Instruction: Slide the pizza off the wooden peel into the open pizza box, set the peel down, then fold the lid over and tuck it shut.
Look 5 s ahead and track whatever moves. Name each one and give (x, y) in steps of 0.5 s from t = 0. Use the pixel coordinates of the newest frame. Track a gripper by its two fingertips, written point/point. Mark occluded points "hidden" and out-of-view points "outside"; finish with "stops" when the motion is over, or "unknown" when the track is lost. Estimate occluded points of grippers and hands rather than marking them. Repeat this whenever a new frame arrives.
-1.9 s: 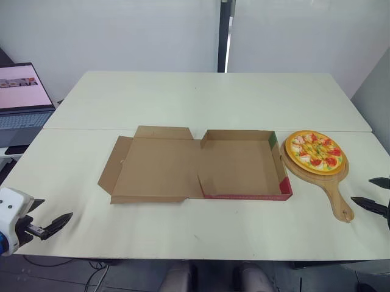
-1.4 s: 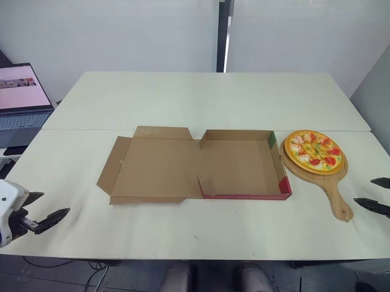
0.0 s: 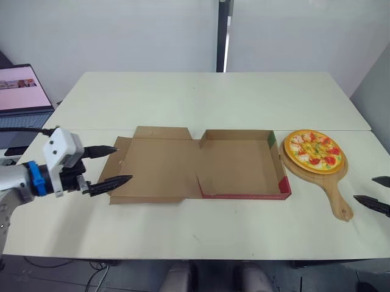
toy pizza: (314, 151) (314, 151) (314, 151) (308, 148) (309, 144) (319, 136) (321, 122) (283, 106) (261, 121) (256, 130) (249, 144)
wooden pizza peel: (317, 170) (317, 170) (317, 170) (313, 166) (313, 162) (322, 153) (322, 141) (291, 125) (272, 130) (269, 133) (277, 129)
left gripper: (118, 149)/(133, 176) (193, 146)/(194, 182) (210, 151)/(207, 192) (211, 151)/(208, 192) (211, 150)/(208, 192) (208, 145)/(207, 184) (205, 142)/(204, 181) (186, 140)/(188, 176) (180, 143)/(183, 177) (182, 150)/(185, 186) (185, 156)/(187, 192)
right gripper: (371, 179)/(353, 196) (349, 184)/(325, 196) (336, 178)/(317, 189) (329, 180)/(318, 186) (325, 180)/(320, 182) (332, 172)/(328, 174) (336, 161)/(331, 162) (318, 141)/(309, 148) (306, 142)/(299, 153) (305, 142)/(299, 153) (313, 136)/(307, 147)

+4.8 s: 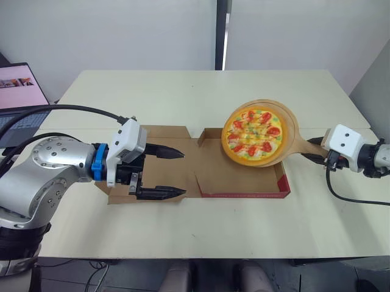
toy pizza: (254, 135) (242, 157) (235, 171) stops
wooden pizza peel: (269, 135) (288, 120) (313, 124) (335, 154) (337, 170) stops
left gripper: (185, 156)/(186, 192) (185, 157)/(187, 192) (189, 154)/(192, 190) (205, 145)/(206, 183) (210, 143)/(211, 182) (183, 163)/(183, 190) (147, 189)/(148, 201) (126, 201)/(127, 204) (127, 193)/(128, 197) (127, 188)/(128, 191) (125, 186)/(126, 189)
right gripper: (305, 141)/(300, 153) (324, 127)/(318, 139) (347, 140)/(339, 148) (355, 178)/(349, 181) (357, 187)/(338, 195) (316, 169)/(303, 186) (266, 146)/(262, 173) (234, 132)/(237, 166) (232, 134)/(236, 167) stops

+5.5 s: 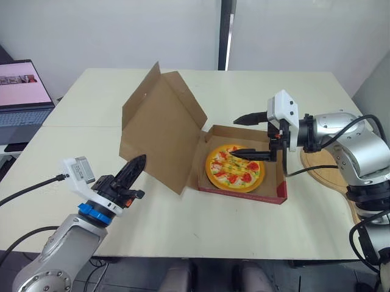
toy pizza: (235, 169) (233, 169) (232, 169) (232, 169) (230, 169) (225, 168) (218, 165) (214, 165) (216, 167) (220, 171) (223, 173)
cardboard pizza box: (199, 145) (210, 146) (219, 148) (220, 148) (216, 147) (220, 146) (225, 144) (229, 147) (230, 150) (235, 156) (234, 152)
left gripper: (145, 155)/(146, 158) (164, 156)/(164, 158) (179, 156)/(180, 158) (181, 155)/(181, 157) (172, 146)/(172, 148) (177, 130)/(177, 132) (185, 113)/(185, 116) (185, 110)/(185, 113) (189, 113)/(189, 115) (192, 120)/(192, 122) (189, 115)/(189, 118)
right gripper: (233, 122)/(229, 153) (243, 119)/(243, 138) (257, 120)/(258, 128) (268, 135)/(267, 141) (271, 144)/(271, 149) (274, 157)/(274, 161) (278, 170)/(277, 173) (272, 189)/(271, 192) (272, 194)/(272, 197) (272, 203)/(272, 206) (281, 167)/(275, 176)

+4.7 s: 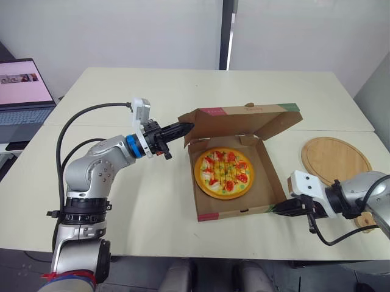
toy pizza: (223, 173) (223, 173) (223, 173) (224, 172) (232, 167) (234, 166) (231, 166) stops
cardboard pizza box: (237, 159) (232, 148) (232, 146) (233, 144) (246, 135) (251, 132) (247, 130) (242, 131) (238, 133) (238, 133) (241, 133)
left gripper: (194, 123)/(194, 126) (185, 110)/(185, 113) (185, 108)/(185, 110) (190, 104)/(190, 106) (204, 96)/(205, 98) (208, 90)/(210, 93) (196, 89)/(207, 93) (183, 91)/(204, 95) (172, 93)/(199, 98) (177, 91)/(192, 94) (188, 87)/(192, 89)
right gripper: (272, 208)/(272, 211) (287, 140)/(277, 153) (282, 111)/(264, 120) (274, 109)/(270, 110) (290, 105)/(287, 107) (294, 104)/(291, 106) (289, 103)/(285, 104) (285, 103)/(282, 104) stops

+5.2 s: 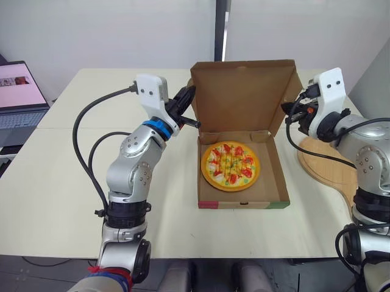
cardboard pizza box: (243, 133) (249, 138) (248, 147) (243, 162) (236, 170) (234, 172) (234, 174) (235, 177) stops
left gripper: (192, 86)/(195, 87) (201, 88)/(203, 90) (204, 98)/(206, 100) (198, 117)/(200, 120) (192, 132)/(194, 135) (191, 136)/(193, 139) (189, 145)/(191, 148) (188, 155)/(189, 158) (185, 153)/(186, 156) (181, 149)/(182, 152) (187, 150)/(188, 152)
right gripper: (285, 104)/(281, 105) (290, 108)/(287, 109) (291, 118)/(287, 120) (285, 138)/(281, 140) (282, 155)/(270, 161) (280, 161)/(261, 171) (278, 159)/(267, 166) (276, 157)/(274, 160) (273, 158)/(272, 160) (270, 159)/(269, 162) (274, 166)/(273, 169)

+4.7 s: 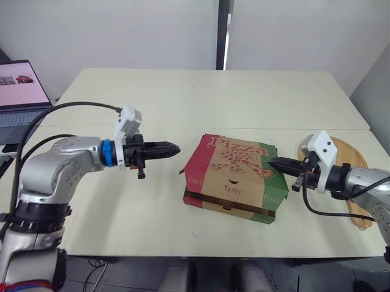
left gripper: (180, 148)/(180, 150) (193, 151)/(193, 154) (205, 155)/(206, 158) (207, 162)/(207, 164) (209, 165)/(209, 167) (197, 167)/(197, 169) (186, 169)/(186, 171) (179, 171)/(179, 173) (190, 173)/(190, 175) (187, 174)/(187, 176) (201, 174)/(201, 176)
right gripper: (269, 160)/(268, 162) (277, 170)/(277, 173) (285, 181)/(285, 183) (278, 190)/(278, 192) (281, 195)/(281, 198) (268, 189)/(268, 192) (255, 183)/(255, 186) (244, 178)/(244, 181) (243, 180)/(243, 182) (240, 180)/(240, 183) (239, 180)/(239, 183)

